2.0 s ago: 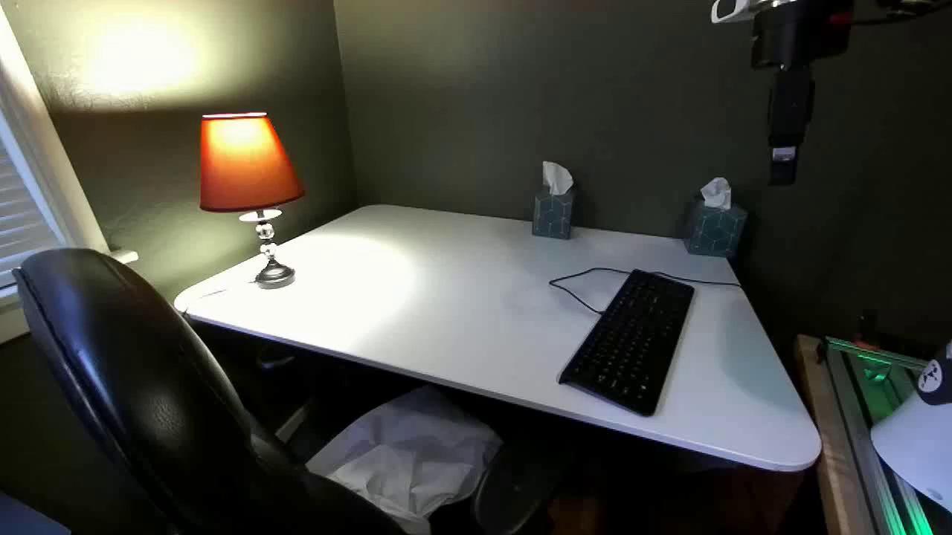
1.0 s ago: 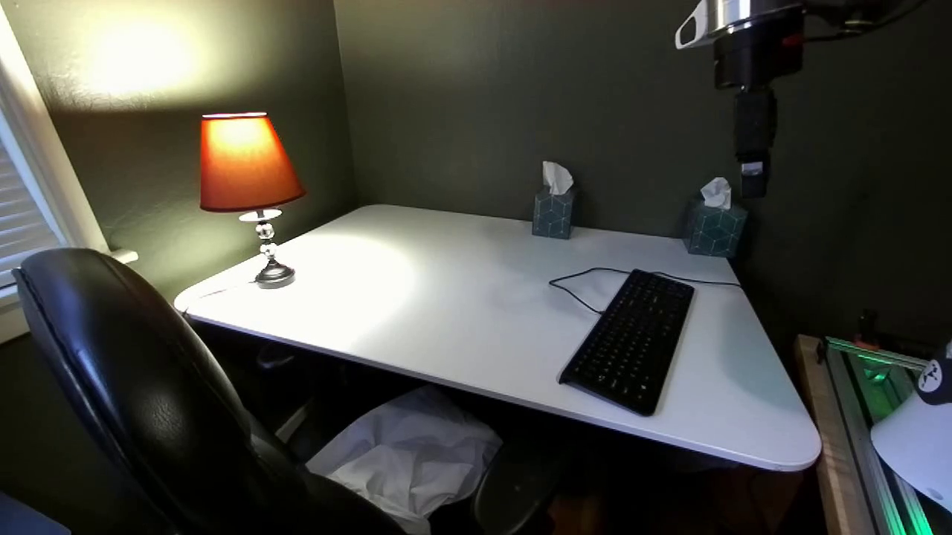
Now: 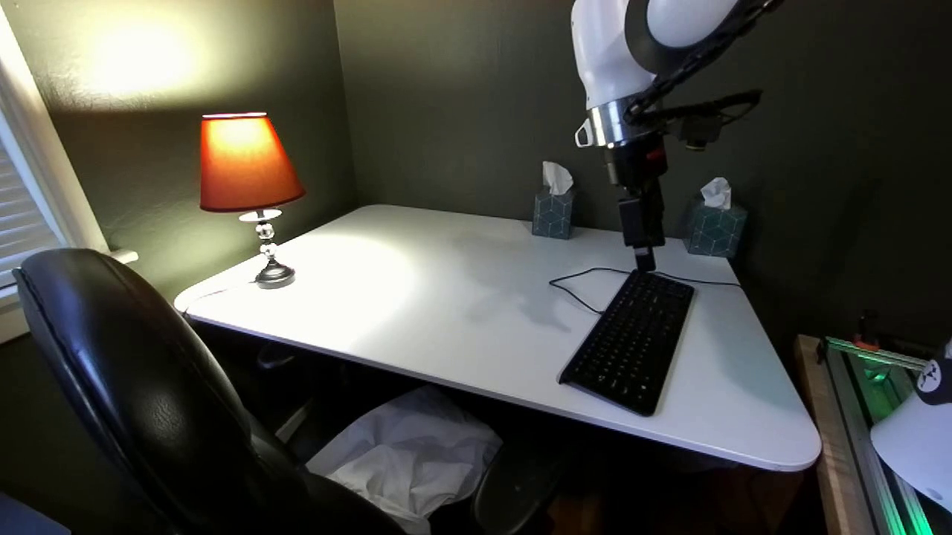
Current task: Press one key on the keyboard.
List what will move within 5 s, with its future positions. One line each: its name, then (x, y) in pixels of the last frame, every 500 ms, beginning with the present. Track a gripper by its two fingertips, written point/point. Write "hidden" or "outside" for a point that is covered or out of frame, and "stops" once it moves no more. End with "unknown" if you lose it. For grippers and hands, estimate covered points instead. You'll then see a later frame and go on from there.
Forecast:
gripper: (658, 245)/(649, 268) (634, 268)/(627, 293) (632, 272)/(625, 297) (636, 287)/(632, 313) (640, 310)/(638, 323) (627, 320)/(627, 320) (615, 324)/(615, 324) (610, 331)/(610, 331) (605, 335)/(605, 335) (601, 340)/(601, 341) (598, 343)/(598, 343)

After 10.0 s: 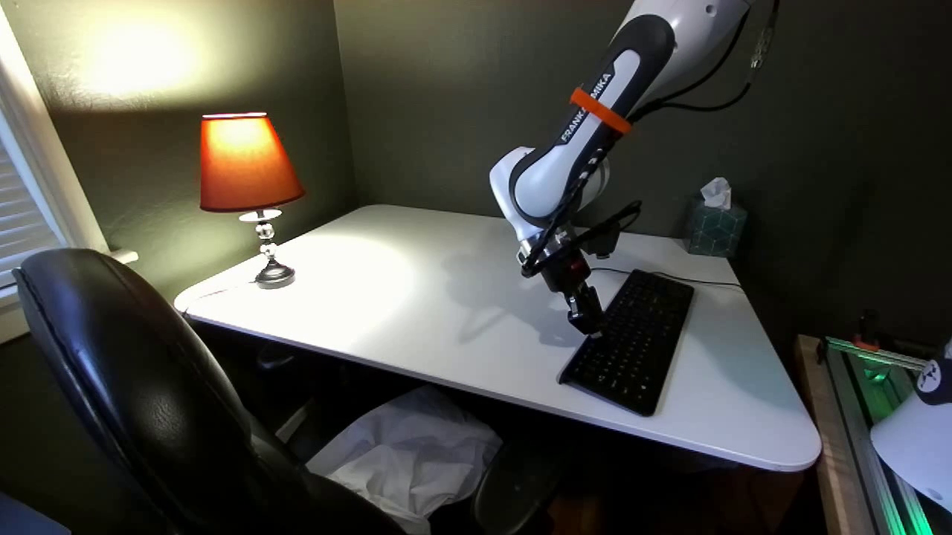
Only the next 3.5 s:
gripper: (607, 345)/(607, 346) (605, 342)/(605, 342) (605, 331)/(603, 342) (606, 312)/(602, 334) (611, 304)/(607, 326) (614, 299)/(610, 321) (617, 295)/(612, 317) (617, 291)/(611, 313)

